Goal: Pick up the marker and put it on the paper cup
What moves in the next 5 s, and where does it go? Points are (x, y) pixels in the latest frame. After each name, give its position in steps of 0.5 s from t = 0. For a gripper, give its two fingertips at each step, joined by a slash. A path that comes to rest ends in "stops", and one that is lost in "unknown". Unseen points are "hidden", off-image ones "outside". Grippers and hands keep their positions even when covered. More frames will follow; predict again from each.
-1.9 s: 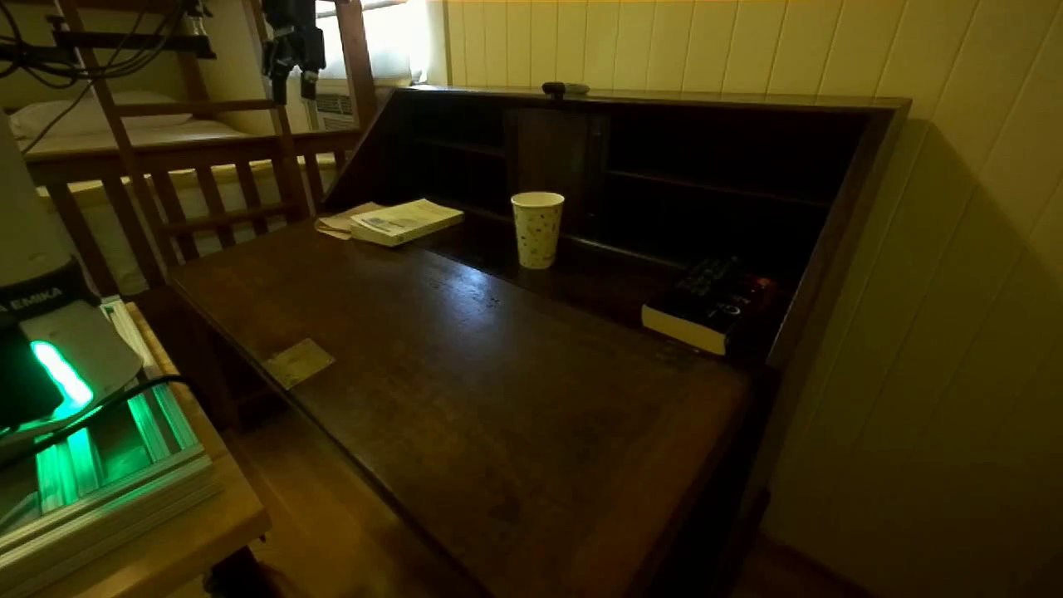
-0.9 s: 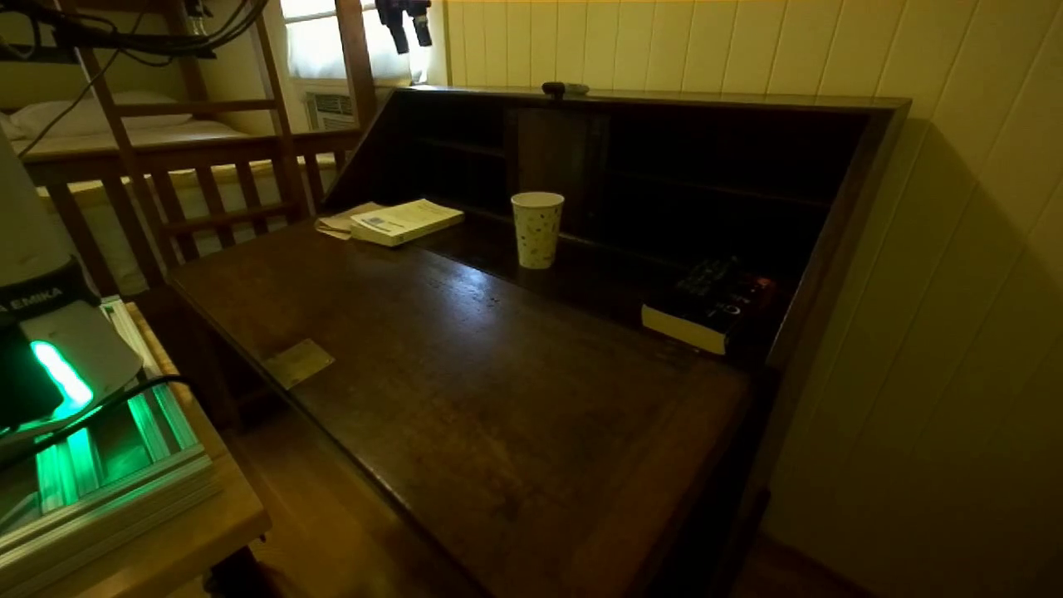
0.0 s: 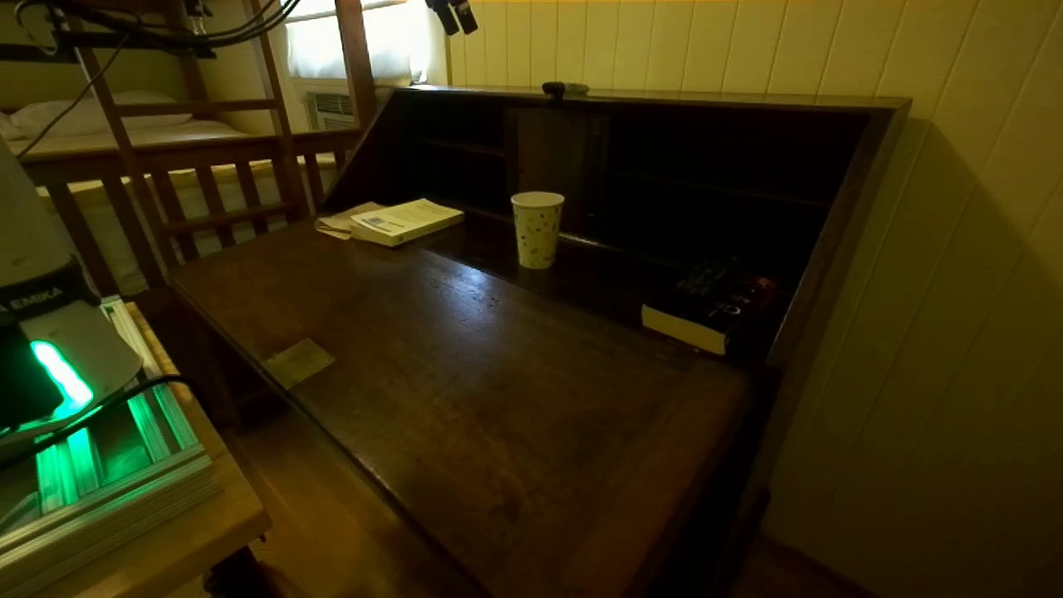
gripper: (473, 30)/(456, 33) (497, 9)/(475, 12) (518, 24)/(488, 20) (540, 29)/(506, 27) (556, 51)/(524, 47) (566, 57)/(536, 51) (575, 54)/(544, 50) (579, 74)/(549, 68) (574, 80)/(558, 76) (575, 88)/(563, 85) (578, 90)/(571, 88)

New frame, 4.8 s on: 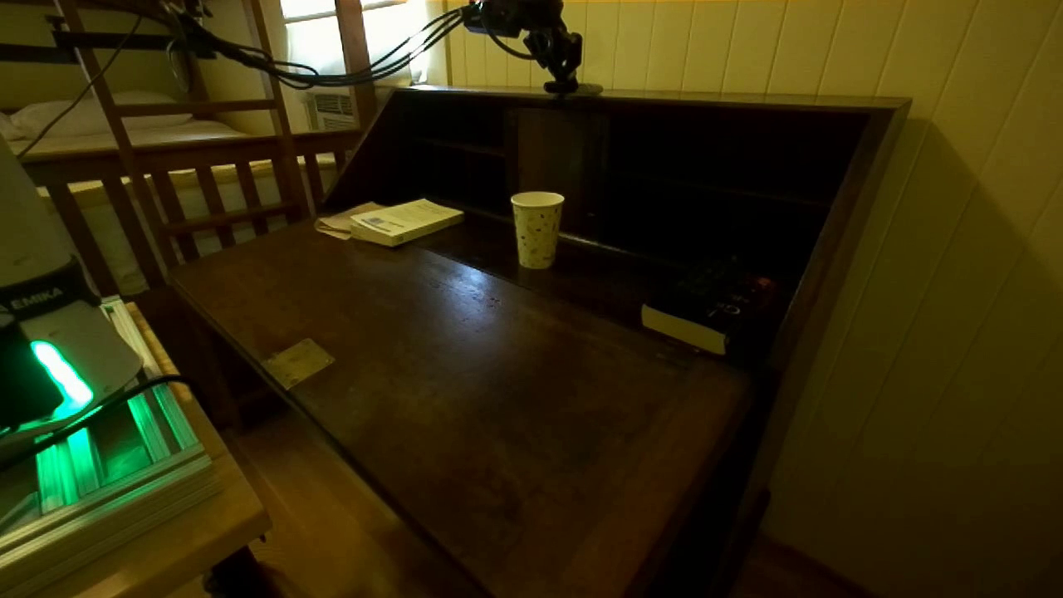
grey marker with black cap: (573, 88) (586, 86) (563, 73) (544, 63) (540, 63) (534, 70) (525, 89) (527, 113) (522, 144) (520, 168) (529, 175)
gripper: (573, 90)/(567, 88) (585, 88)/(580, 87) (554, 79)/(551, 78) (538, 60)/(537, 60) (535, 62)/(535, 62) (531, 66)/(531, 66) (517, 88)/(518, 88) (519, 110)/(522, 110) (514, 139)/(517, 139) (509, 169)/(513, 169) (523, 172)/(527, 172)

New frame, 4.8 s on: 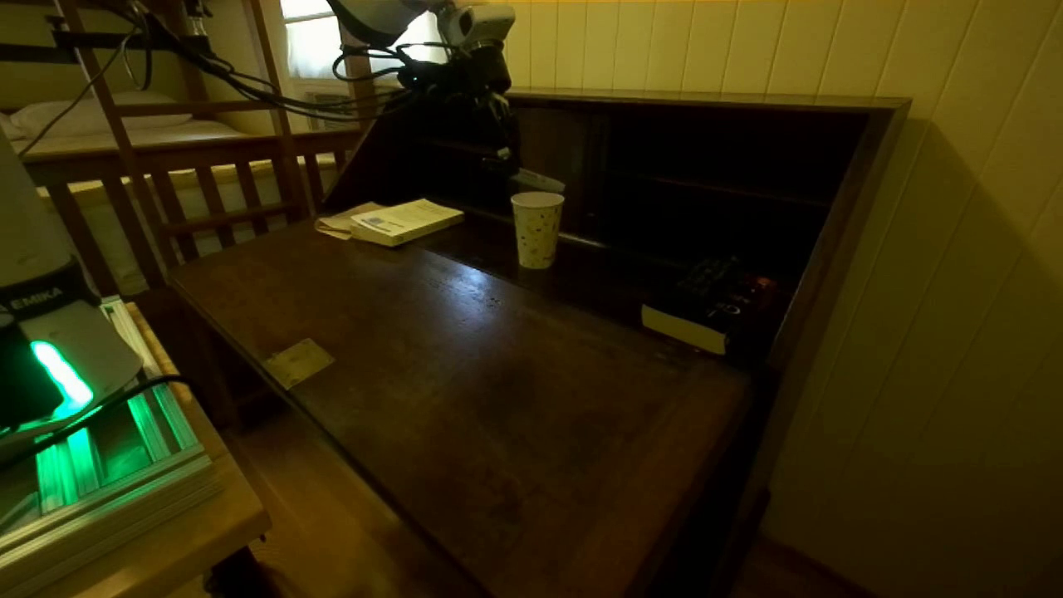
gripper: (515, 172)/(519, 173) (529, 174)/(533, 174) (529, 180)/(533, 181) (528, 181)/(531, 182) (528, 182)/(531, 184) (526, 182)/(530, 184) (519, 175)/(530, 181) (518, 166)/(530, 175) (530, 146)/(535, 156) (531, 131)/(531, 138) (530, 118)/(523, 129)

